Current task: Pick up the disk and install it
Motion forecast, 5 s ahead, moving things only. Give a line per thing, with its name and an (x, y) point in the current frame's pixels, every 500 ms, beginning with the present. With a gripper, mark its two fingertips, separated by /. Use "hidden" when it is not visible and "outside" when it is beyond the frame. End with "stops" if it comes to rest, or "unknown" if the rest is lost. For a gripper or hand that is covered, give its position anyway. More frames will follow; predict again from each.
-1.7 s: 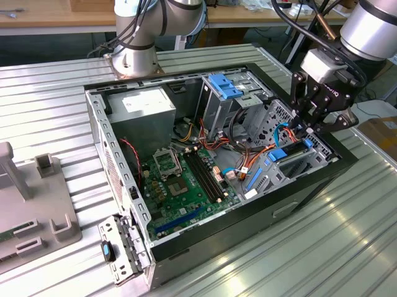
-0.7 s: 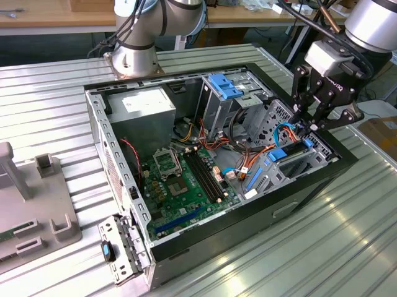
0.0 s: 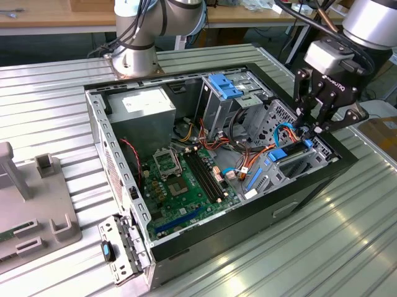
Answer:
gripper: (300, 127)/(311, 136) (300, 126)/(310, 136) (300, 127)/(310, 137) (299, 132)/(309, 141) (296, 134)/(306, 144) (296, 134)/(306, 144) (293, 130)/(311, 146) (293, 130)/(311, 146) (299, 137)/(303, 141) stops

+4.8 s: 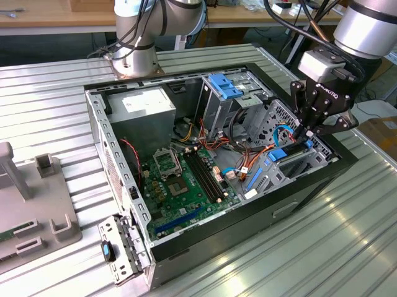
gripper: (300, 137)/(302, 140) (297, 135)/(299, 137) (297, 136)/(299, 138) (297, 137)/(299, 139) (295, 138)/(297, 140) (294, 139)/(296, 141) (293, 141)/(295, 143) (292, 142)/(294, 145) stops

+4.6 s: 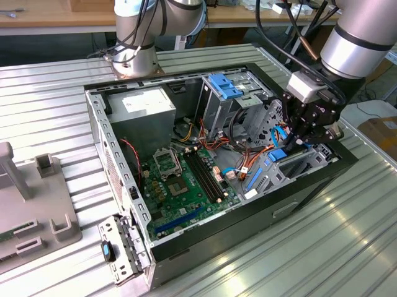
gripper: (290, 145)/(292, 147) (290, 145)/(292, 147) (288, 142)/(295, 149) (289, 141)/(296, 148) (291, 138)/(298, 145) (294, 133)/(302, 141) stops

